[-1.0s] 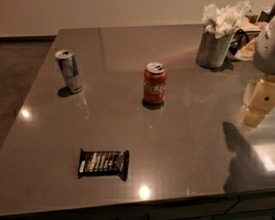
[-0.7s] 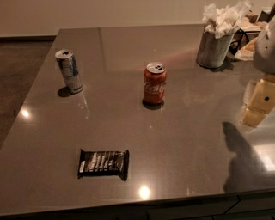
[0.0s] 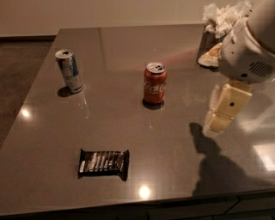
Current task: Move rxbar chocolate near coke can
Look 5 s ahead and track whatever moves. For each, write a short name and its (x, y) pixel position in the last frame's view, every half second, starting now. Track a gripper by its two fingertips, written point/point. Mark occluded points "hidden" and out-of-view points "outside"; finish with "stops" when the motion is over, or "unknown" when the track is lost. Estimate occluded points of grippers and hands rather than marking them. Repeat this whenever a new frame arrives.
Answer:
black rxbar chocolate bar: (104, 164) (104, 164) (104, 164) (104, 164) (104, 164) (104, 164) (104, 162) (115, 153) (145, 130) (165, 117) (175, 111)
robot gripper with tan fingers: (209, 134)/(210, 112) (167, 155)/(167, 129) (131, 178)/(130, 147) (122, 183)/(121, 147) (113, 188)/(112, 146) (105, 187)/(105, 147) (105, 177)/(105, 150) (115, 161)/(115, 144) (145, 127)/(144, 120) (164, 112)/(162, 107) (174, 106)/(173, 101)

